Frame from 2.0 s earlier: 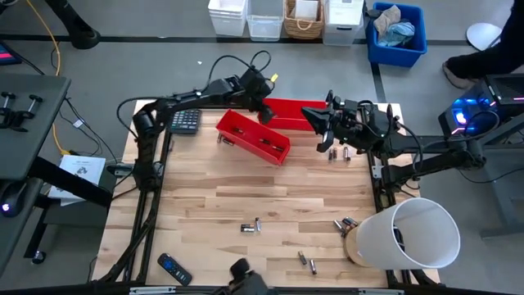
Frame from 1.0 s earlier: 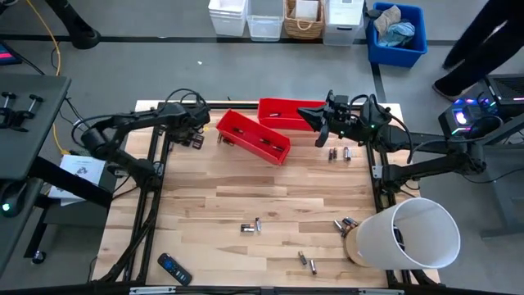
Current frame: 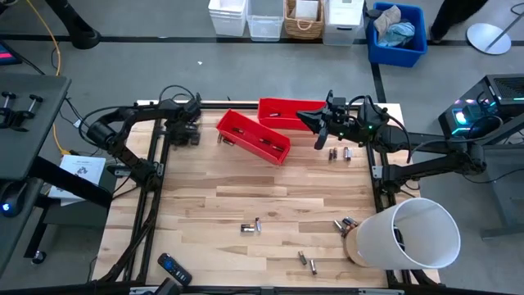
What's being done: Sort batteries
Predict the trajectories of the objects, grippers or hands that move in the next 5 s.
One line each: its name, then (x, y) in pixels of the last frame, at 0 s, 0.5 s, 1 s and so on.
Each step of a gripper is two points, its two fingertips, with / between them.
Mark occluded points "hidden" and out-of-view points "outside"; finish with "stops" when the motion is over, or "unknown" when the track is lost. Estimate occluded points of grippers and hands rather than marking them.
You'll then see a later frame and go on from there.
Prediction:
black AA battery: hidden (181, 146) (177, 154) hidden hidden hidden hidden hidden hidden hidden (285, 116)
robot's left gripper: (176, 145)/(181, 146) (182, 143)/(187, 144) (176, 150)/(181, 152) (179, 154)/(183, 158) (171, 160)/(179, 167) (175, 153)/(177, 162) (178, 151)/(176, 160) (181, 165)/(181, 167) (218, 168)/(218, 169) (279, 111)/(280, 112) (277, 102)/(280, 109)
robot's right gripper: (296, 113)/(296, 113) (296, 113)/(296, 113) (296, 114)/(296, 114) (296, 113)/(296, 113) (296, 113)/(296, 113) (296, 113)/(296, 113) (296, 113)/(296, 113) (296, 115)/(296, 115) (296, 112)/(296, 112) (305, 98)/(305, 98) (305, 98)/(305, 98)

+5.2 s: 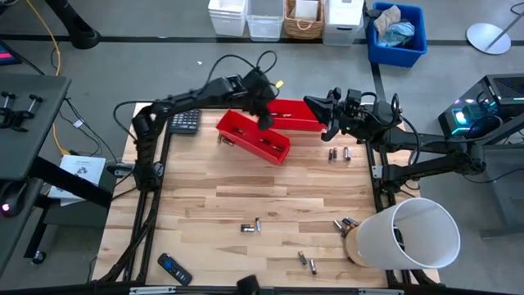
black AA battery: (219, 138) (219, 138) (219, 138) hidden hidden hidden hidden hidden hidden (247, 133) (248, 133)
robot's left gripper: (268, 111)/(272, 120) (219, 132)/(226, 137) (208, 141)/(216, 142) (215, 141)/(223, 142) (213, 140)/(219, 141) (212, 145)/(214, 145) (213, 150)/(214, 151) (239, 125)/(241, 127) (229, 131)/(234, 139) (225, 140)/(229, 145) (228, 136)/(231, 138)

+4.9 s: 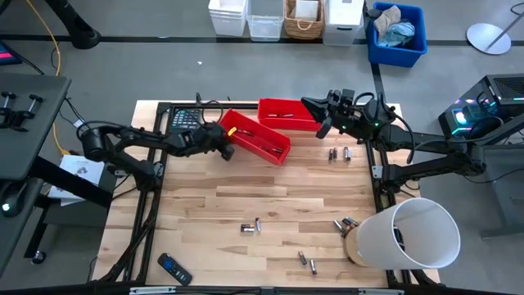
robot's left gripper: (227, 138)/(231, 141) (229, 140)/(232, 142) (229, 156)/(231, 158) (205, 199)/(204, 206) (205, 207)/(202, 220) (202, 204)/(200, 217) (179, 194)/(185, 204) (184, 195)/(187, 201) (167, 200)/(167, 200) (169, 188)/(169, 188) (168, 196)/(168, 196)
robot's right gripper: (302, 99)/(302, 99) (302, 99)/(302, 99) (302, 99)/(302, 99) (300, 102)/(300, 102) (300, 102)/(300, 102) (299, 105)/(299, 105) (299, 104)/(299, 104) (297, 106)/(297, 106) (289, 111)/(289, 111) stops

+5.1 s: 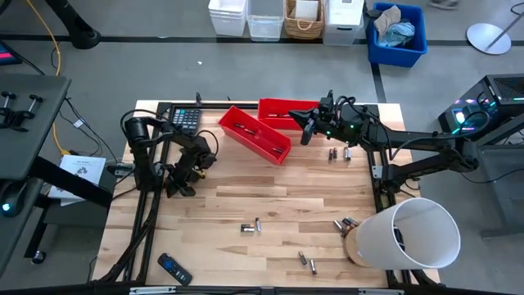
robot's left gripper: (167, 197)/(167, 197) (163, 199)/(163, 199) (167, 191)/(167, 191) (172, 187)/(172, 187) (178, 180)/(178, 180) (170, 179)/(173, 182) (168, 173)/(173, 177) (170, 175)/(175, 179) (175, 175)/(181, 178) (188, 170)/(194, 170) (178, 185)/(185, 183)

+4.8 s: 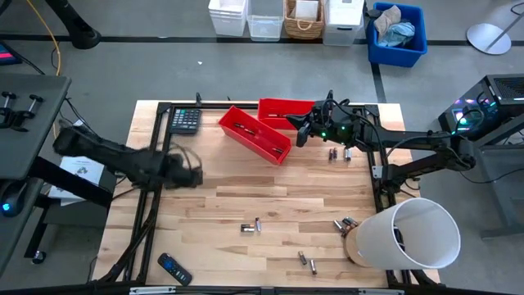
robot's left gripper: (182, 183)/(189, 183) (171, 187)/(178, 186) (179, 197)/(186, 196) (155, 206)/(162, 204) (164, 186)/(170, 185) (158, 184)/(165, 183) (159, 184)/(165, 182) (182, 180)/(188, 179) (183, 177)/(190, 178) (173, 216)/(181, 218) (170, 208)/(177, 215)
robot's right gripper: (286, 117)/(286, 117) (287, 116)/(287, 116) (289, 112)/(289, 112) (293, 106)/(293, 105) (293, 104)/(293, 104) (294, 103)/(294, 103) (290, 107)/(290, 107) (289, 108)/(289, 108) (289, 108)/(289, 108) (286, 112)/(286, 112) (284, 117)/(284, 117)

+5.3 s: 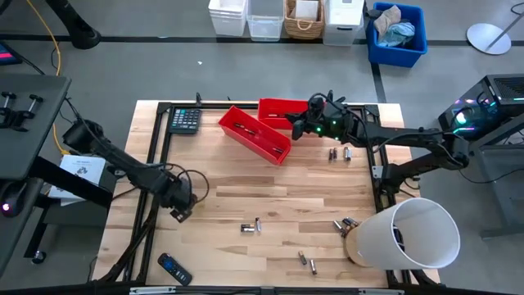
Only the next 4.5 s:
robot's left gripper: (169, 204)/(177, 213) (171, 201)/(178, 210) (171, 193)/(173, 205) (167, 191)/(172, 202) (164, 200)/(168, 211) (167, 196)/(168, 209) (158, 196)/(161, 208) (159, 201)/(160, 205) (159, 205)/(159, 205) (182, 205)/(182, 205)
robot's right gripper: (285, 115)/(285, 115) (278, 122)/(278, 122) (275, 126)/(275, 126) stops

